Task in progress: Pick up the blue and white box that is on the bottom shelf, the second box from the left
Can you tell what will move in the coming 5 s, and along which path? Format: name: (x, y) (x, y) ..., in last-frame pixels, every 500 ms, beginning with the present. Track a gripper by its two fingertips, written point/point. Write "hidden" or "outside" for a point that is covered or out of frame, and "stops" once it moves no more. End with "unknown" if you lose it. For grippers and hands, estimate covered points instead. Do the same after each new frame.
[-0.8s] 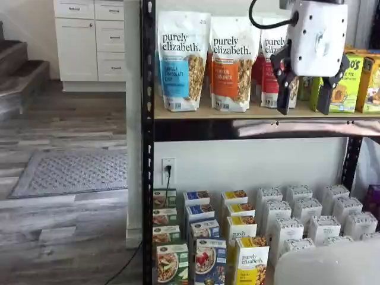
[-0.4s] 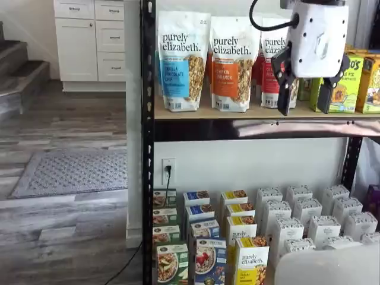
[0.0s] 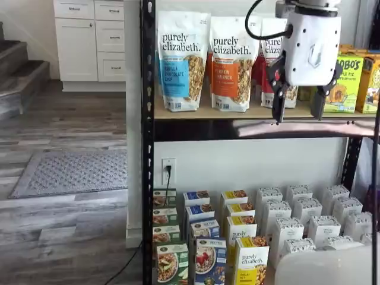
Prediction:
white gripper with two black fingers: (279, 122)/(319, 119) (266, 139)/(302, 138) (253, 168)/(287, 168) (245, 191)/(277, 191) (236, 213)/(268, 212) (229, 230)/(259, 229) (224, 240)/(253, 238) (220, 247)/(248, 245) (221, 249)/(248, 246) (219, 252)/(244, 251) (216, 255)/(241, 253)

